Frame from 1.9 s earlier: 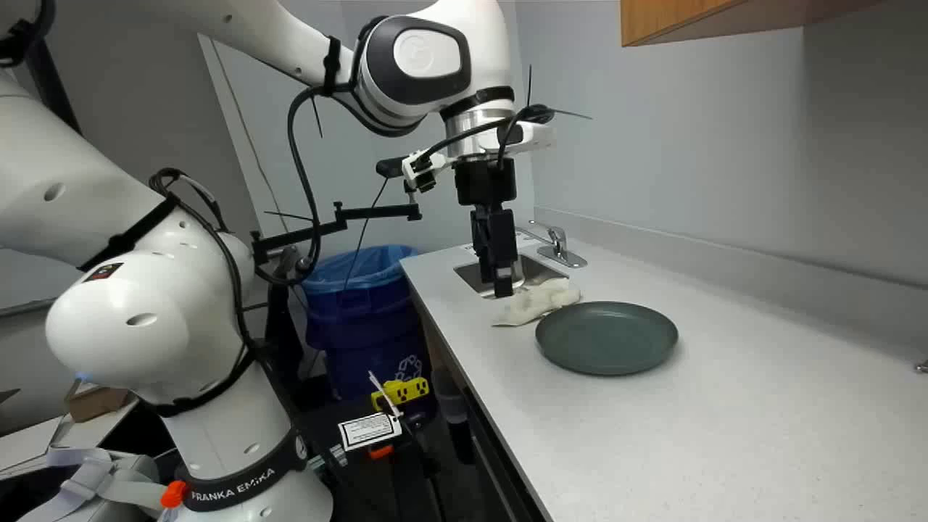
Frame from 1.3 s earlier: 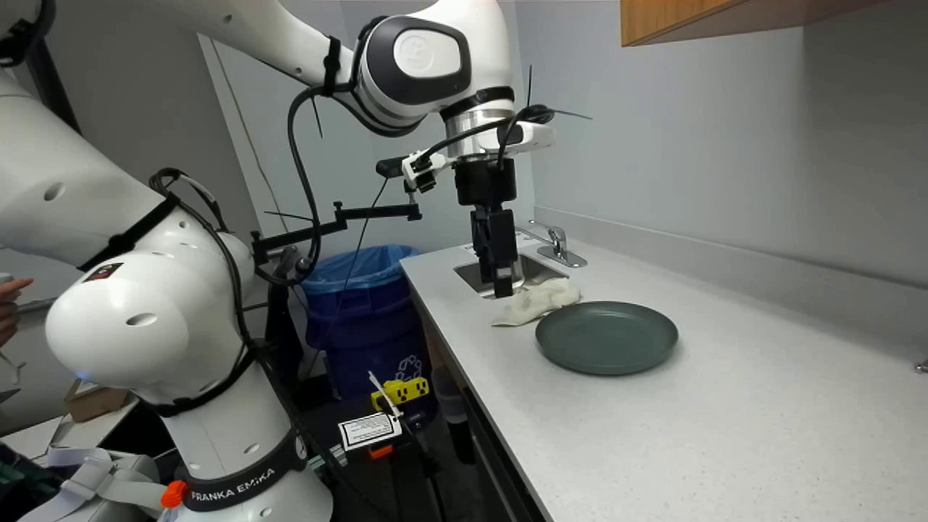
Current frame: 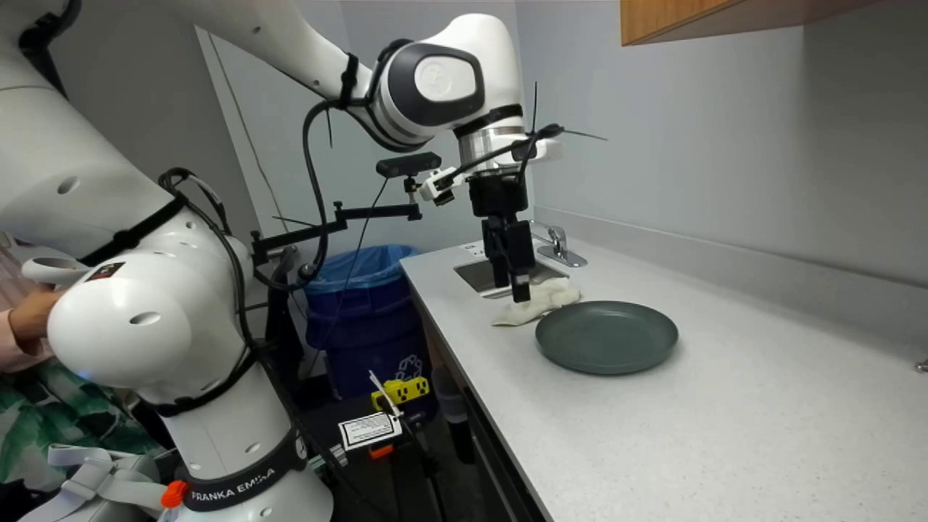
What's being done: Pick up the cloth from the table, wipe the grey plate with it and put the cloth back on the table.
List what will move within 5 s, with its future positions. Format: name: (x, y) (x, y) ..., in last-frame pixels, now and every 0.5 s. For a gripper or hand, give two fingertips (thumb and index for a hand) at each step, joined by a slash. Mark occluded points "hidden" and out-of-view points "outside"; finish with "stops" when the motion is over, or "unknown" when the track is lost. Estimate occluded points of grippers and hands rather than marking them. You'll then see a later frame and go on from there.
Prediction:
human hand: (52, 283)/(84, 290) (77, 271)/(109, 277) (101, 258)/(133, 264) outside outside (84, 294)/(116, 300) (120, 306)/(147, 316) (138, 333)/(162, 347) (145, 341)/(167, 356) (134, 327)/(158, 341) (107, 306)/(135, 314)
gripper: (522, 300)/(504, 287) (538, 312)/(516, 299) (537, 309)/(515, 297) (537, 268)/(511, 262) (530, 255)/(505, 248) (528, 268)/(505, 259) (532, 266)/(508, 258) (546, 269)/(521, 264) (552, 295)/(527, 289) (553, 302)/(533, 296) (553, 295)/(547, 293)

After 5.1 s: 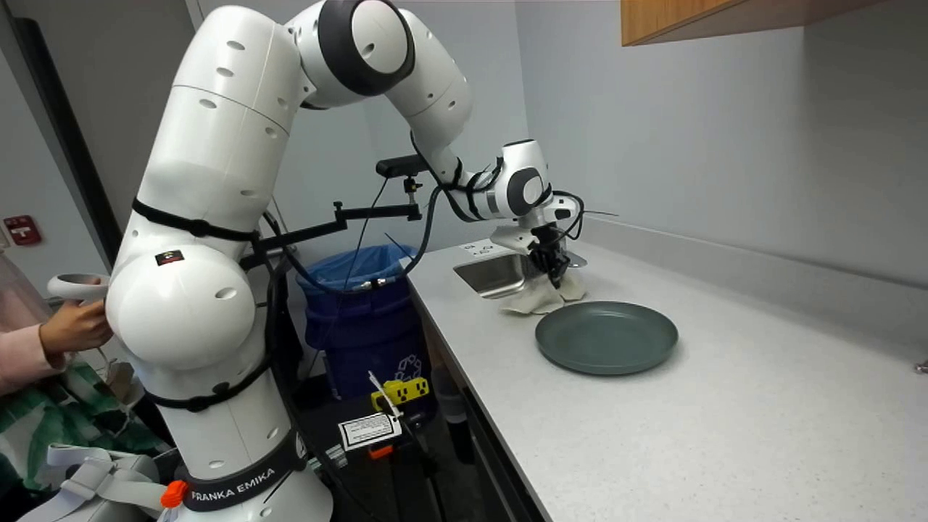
white cloth: (544, 294) (571, 279) (592, 304) (570, 315) (572, 316) (585, 325) (599, 335) (583, 314) (583, 312) (610, 321) (613, 321)
human hand: (93, 297)/(123, 302) (67, 322)/(102, 325) (67, 361)/(102, 368) (99, 346)/(127, 359) (95, 363)/(121, 376) (100, 359)/(127, 370) (106, 354)/(132, 364) (100, 352)/(129, 367) (80, 362)/(110, 371) (62, 342)/(92, 353) (76, 351)/(106, 360)
gripper: (556, 288)/(554, 287) (583, 267)/(581, 267) (606, 294)/(604, 293) (575, 312)/(573, 311) (582, 310)/(581, 310) (632, 338)/(630, 338) (614, 333)/(613, 333) (592, 305)/(591, 304) (591, 310)/(590, 309) (630, 315)/(629, 315) (631, 305)/(630, 306)

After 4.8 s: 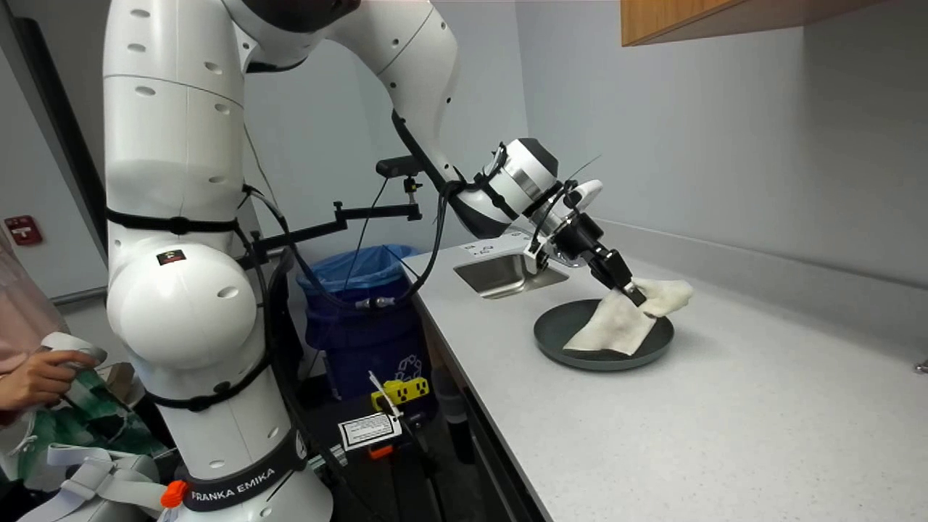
white cloth: (626, 316) (592, 328) (583, 310) (583, 307) (593, 314) (607, 318) (594, 320) (578, 298) (574, 310) (595, 320) (619, 314)
human hand: (64, 349)/(94, 360) (95, 354)/(123, 361) (95, 346)/(124, 357) (80, 347)/(111, 359) (73, 350)/(105, 360) (81, 350)/(111, 359) (90, 339)/(120, 349) (89, 342)/(118, 355) (65, 364)/(102, 374) (61, 339)/(92, 348) (61, 337)/(91, 345)
gripper: (642, 302)/(641, 302) (607, 317)/(607, 318) (591, 302)/(590, 301) (588, 296)/(587, 295) (623, 317)/(622, 317) (648, 303)/(647, 303) (607, 309)/(607, 309) (586, 285)/(584, 284) (577, 307)/(576, 306) (604, 317)/(603, 316) (631, 303)/(630, 302)

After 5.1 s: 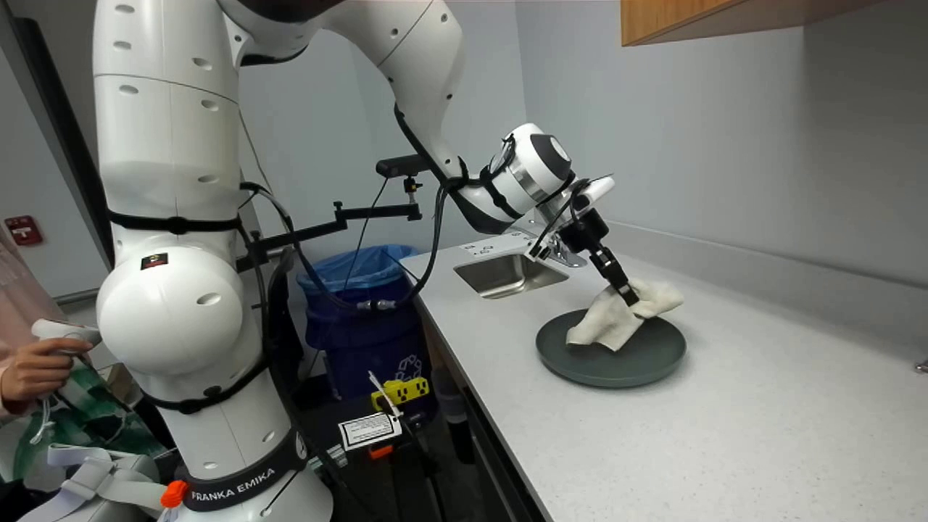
white cloth: (622, 313) (599, 319) (585, 309) (584, 267) (571, 269) (555, 283) (541, 294) stops
human hand: (61, 336)/(91, 345) (75, 345)/(106, 352) (85, 314)/(115, 324) (101, 278)/(130, 286) (85, 271)/(117, 277) (60, 271)/(96, 275) (29, 268)/(68, 273) outside outside outside (81, 428)/(68, 441)
gripper: (633, 302)/(633, 301) (615, 309)/(615, 308) (592, 298)/(592, 297) (592, 257)/(591, 255) (563, 235)/(560, 232) (555, 255)/(544, 243) (560, 264)/(540, 249) (568, 249)/(545, 237) (554, 219)/(531, 213) stops

